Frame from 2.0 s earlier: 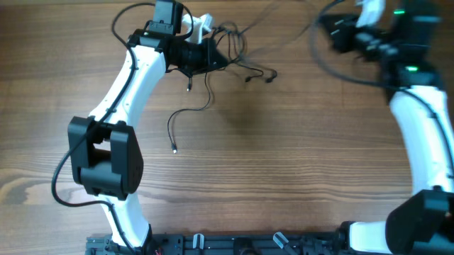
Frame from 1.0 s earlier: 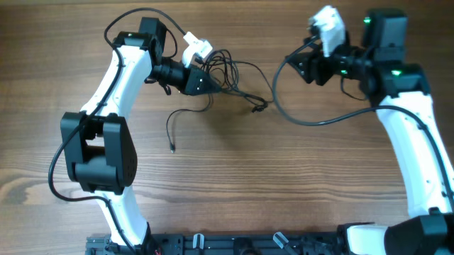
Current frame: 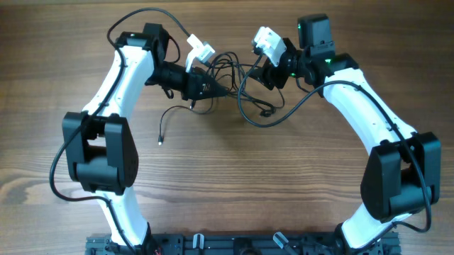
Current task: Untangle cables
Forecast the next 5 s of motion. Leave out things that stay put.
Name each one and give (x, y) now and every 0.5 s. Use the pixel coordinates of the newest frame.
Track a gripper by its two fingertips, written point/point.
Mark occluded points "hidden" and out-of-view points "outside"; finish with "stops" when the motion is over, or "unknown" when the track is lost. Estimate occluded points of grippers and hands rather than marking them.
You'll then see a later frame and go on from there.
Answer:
tangled black cables: (230, 86) (235, 83) (226, 71) (227, 72) (235, 76) (244, 79) (245, 79) (245, 79) (244, 76) (244, 74) (253, 79)
robot's left gripper: (225, 92)/(225, 92) (229, 86)/(229, 86) (223, 72)/(223, 73) (224, 73)/(224, 73) (241, 83)/(241, 83) (241, 83)/(241, 83) (242, 85)/(242, 85) (243, 84)/(243, 84) (240, 76)/(240, 76) (238, 74)/(238, 74) (253, 81)/(253, 81)
robot's right gripper: (248, 73)/(258, 53) (252, 57)/(252, 57) (272, 38)/(272, 37) (280, 58)/(304, 39) (261, 62)/(272, 51) (254, 62)/(261, 54) (253, 62)/(260, 55) (256, 57)/(256, 57) (259, 49)/(259, 49) (293, 44)/(300, 37) (277, 60)/(285, 51)

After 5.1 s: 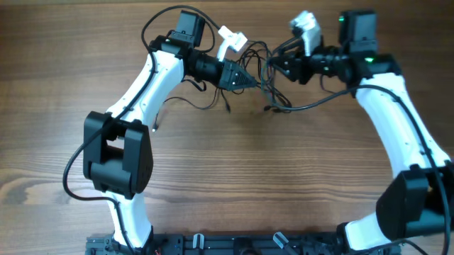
tangled black cables: (255, 79) (257, 81) (257, 81) (256, 77) (254, 72) (257, 69) (257, 69) (256, 76) (256, 84) stops
robot's left gripper: (255, 82)/(256, 83) (257, 85)/(257, 85) (257, 85)/(257, 85) (254, 82)/(255, 82) (246, 74)/(246, 74) (248, 73)/(248, 73) (244, 72)/(244, 72) (241, 73)/(241, 73) (253, 85)/(253, 85) stops
robot's right gripper: (269, 61)/(276, 53) (261, 59)/(269, 50) (266, 60)/(272, 53) (265, 60)/(265, 60) (276, 56)/(276, 56) (304, 47)/(304, 47) (333, 65)/(334, 65) (315, 58)/(326, 57) (286, 68)/(296, 59) (283, 80)/(292, 70) (265, 84)/(271, 74)

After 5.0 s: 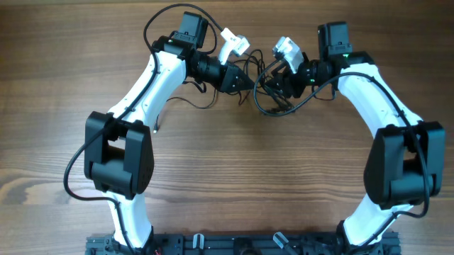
tangled black cables: (255, 84) (255, 84) (255, 84) (257, 82) (256, 79) (255, 81) (263, 85) (268, 87) (269, 87) (272, 83) (278, 77)
robot's left gripper: (253, 85)/(254, 85) (254, 85)/(254, 85) (254, 85)/(254, 85) (252, 84)/(252, 84) (246, 81)/(246, 81) (249, 81)/(249, 81) (255, 83)/(255, 84) (267, 87)/(267, 87) (266, 87)/(266, 87) (259, 87)/(260, 87) (258, 83)/(258, 83)
robot's right gripper: (265, 84)/(271, 74) (263, 80)/(271, 67) (257, 81)/(263, 71) (264, 64)/(264, 64) (312, 35)/(313, 34) (331, 59)/(352, 58) (303, 59)/(310, 59) (274, 69)/(283, 71) (279, 78)/(281, 79) (305, 57)/(305, 57) (370, 46)/(370, 47)

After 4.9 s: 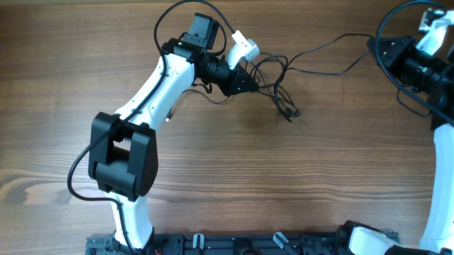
tangled black cables: (278, 79) (278, 69) (273, 65) (271, 65) (270, 81) (277, 88) (281, 92) stops
robot's left gripper: (257, 86)/(257, 86) (263, 63)/(263, 63) (261, 57)/(261, 57) (257, 60)/(257, 60) (252, 61)/(252, 61) (265, 68)/(265, 69) stops
robot's right gripper: (371, 42)/(371, 42) (362, 65)/(363, 66) (320, 65)/(320, 65) (352, 8)/(352, 8) outside (333, 52)/(342, 52) (285, 66)/(296, 51) (282, 62)/(285, 56) (270, 63)/(274, 55) (271, 61)/(271, 61) (269, 70)/(282, 45)

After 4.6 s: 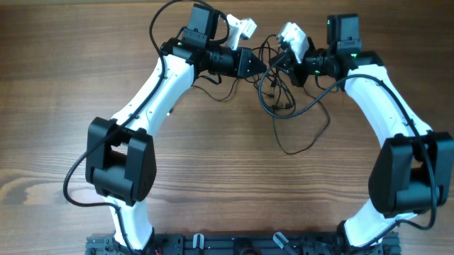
tangled black cables: (281, 91) (283, 94) (285, 96) (285, 99) (283, 102) (279, 100) (271, 96) (271, 96) (274, 101) stops
robot's left gripper: (264, 68)/(265, 68) (267, 69)/(267, 69) (272, 73)/(273, 73) (278, 77)/(278, 77) (277, 76)/(278, 76) (271, 72)/(272, 72) (249, 60)/(250, 60) (243, 62)/(250, 61) (246, 51)/(248, 53) (254, 69)/(255, 72) (265, 69)/(271, 79)
robot's right gripper: (271, 62)/(271, 62) (273, 63)/(280, 51) (275, 59)/(280, 50) (278, 60)/(281, 55) (277, 69)/(282, 61) (274, 69)/(274, 68) (277, 75)/(277, 75) (295, 65)/(295, 64) stops

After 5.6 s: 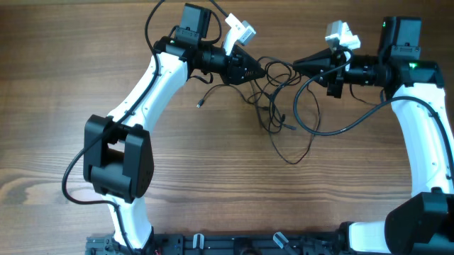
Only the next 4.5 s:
robot's left gripper: (260, 67)/(265, 73) (263, 67)/(267, 75) (262, 75)/(264, 78) (261, 72)/(264, 78) (269, 74)/(271, 80) (270, 77)/(270, 77) (260, 77)/(260, 77) (268, 79)/(268, 79) (272, 79)/(272, 79) (272, 81)/(272, 81)
robot's right gripper: (294, 65)/(295, 65) (294, 65)/(295, 65) (294, 65)/(295, 65) (294, 65)/(295, 65) (294, 65)/(295, 65) (294, 65)/(295, 65) (295, 51)/(296, 49) (299, 62)/(310, 55) (273, 73)/(275, 74) (272, 75)/(276, 77)

